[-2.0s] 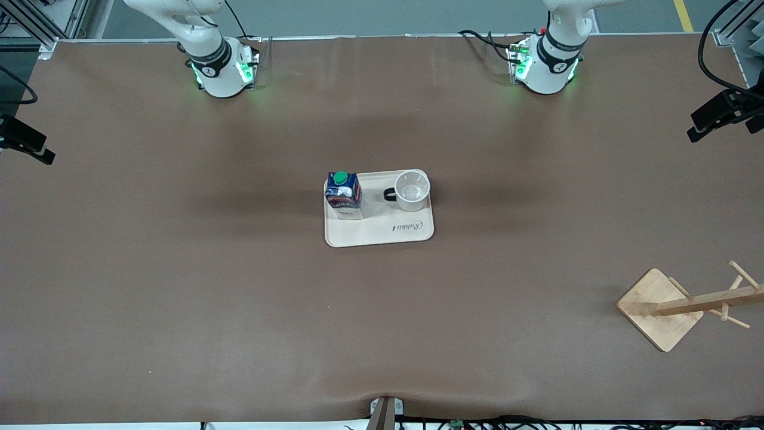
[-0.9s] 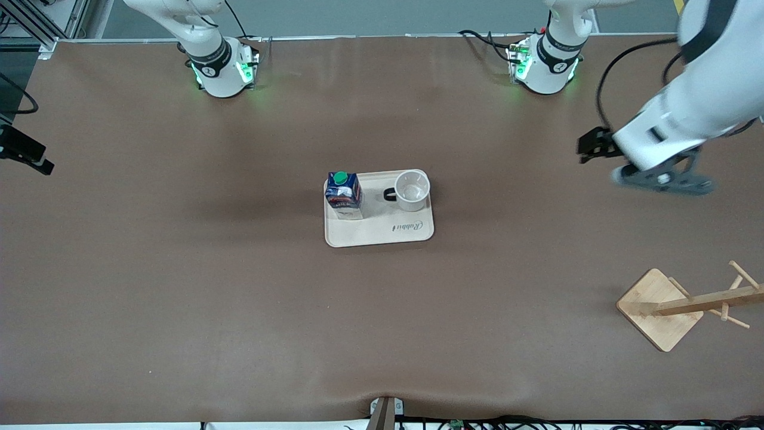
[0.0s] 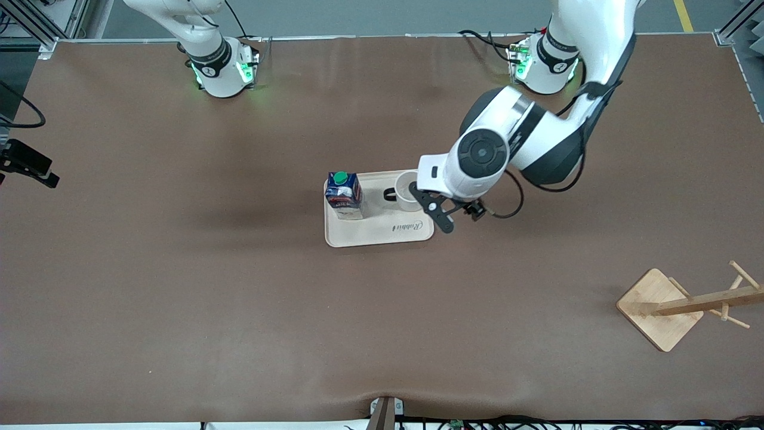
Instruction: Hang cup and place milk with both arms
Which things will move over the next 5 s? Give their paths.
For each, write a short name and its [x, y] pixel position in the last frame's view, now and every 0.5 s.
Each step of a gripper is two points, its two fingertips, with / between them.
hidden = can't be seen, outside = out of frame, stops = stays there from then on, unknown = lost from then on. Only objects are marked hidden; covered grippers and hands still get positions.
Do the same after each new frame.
blue milk carton: [344, 195] [344, 195] [344, 195] [344, 195] [344, 195] [344, 195] [344, 195] [344, 195] [344, 195] [344, 195] [281, 200]
white smiley mug: [409, 190] hidden hidden hidden hidden [480, 226] [603, 244] [677, 244] [694, 243] [707, 240] [714, 239]
robot's left gripper: [442, 181]/[466, 209] [414, 197]/[428, 227] [408, 194]/[420, 223] [410, 203]/[415, 221] [425, 222]/[426, 223] [489, 243]/[490, 245] [622, 256]/[624, 257] [698, 249]/[700, 250] [712, 247]/[714, 247] [726, 243]/[728, 244] [733, 241]/[734, 242]
robot's right gripper: [3, 181]/[54, 183] [4, 181]/[55, 183] [12, 186]/[62, 188] [44, 202]/[89, 204] [92, 203]/[133, 202] [173, 194]/[213, 193] [269, 185]/[308, 185] [308, 184]/[344, 185] [321, 181]/[356, 183] [333, 180]/[358, 183] [300, 180]/[324, 187]

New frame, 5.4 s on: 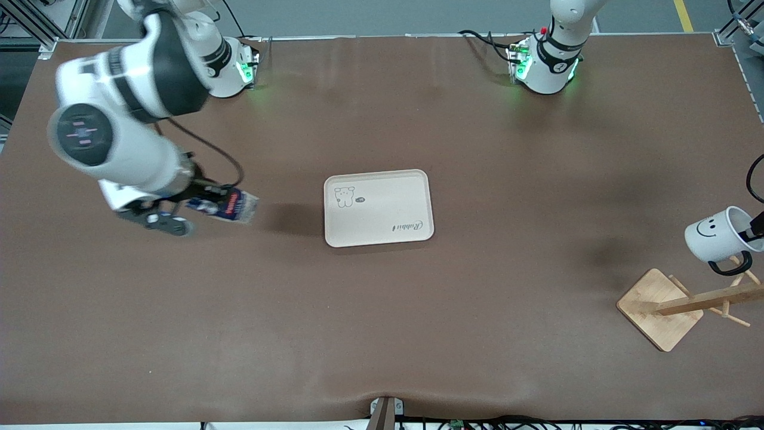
blue milk carton: [223, 204] [141, 217] [155, 205] stops
white smiley mug: [720, 238] [721, 239] [715, 281] [713, 291] [715, 278] [717, 273] [714, 282] [713, 285] [716, 277] stops
robot's left gripper: [738, 240]/[740, 241] [738, 241]/[740, 242] [735, 238]/[757, 246] [742, 233]/outside [739, 231]/outside [722, 230]/[760, 233] [683, 221]/[726, 219] [682, 211]/[730, 209] [683, 193]/[736, 193] [652, 156]/[707, 157] [646, 132]/[699, 132]
robot's right gripper: [198, 189]/[222, 197] [111, 206]/[132, 211] [126, 194]/[146, 198] [127, 191]/[145, 196] [120, 188]/[150, 195] [116, 193]/[148, 199] [77, 210]/[115, 212] [67, 220]/[107, 221] [64, 207]/[109, 205] [23, 169]/[74, 172] [13, 144]/[62, 155]

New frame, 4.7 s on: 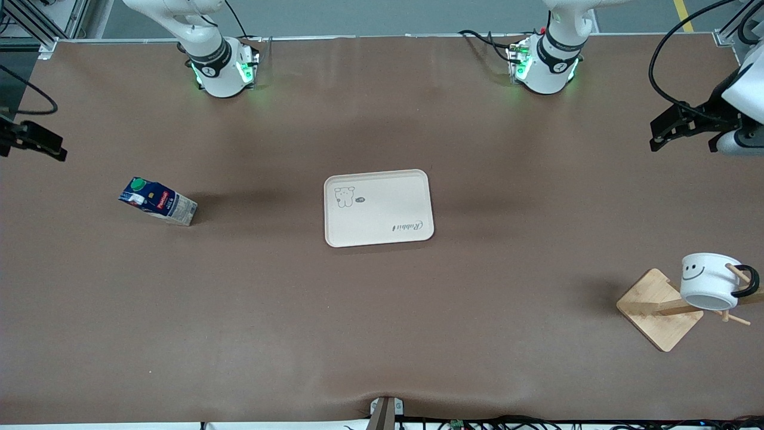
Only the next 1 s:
robot's left gripper: [653, 147]/[707, 147] [643, 128]/[695, 127] [657, 124]/[710, 121]

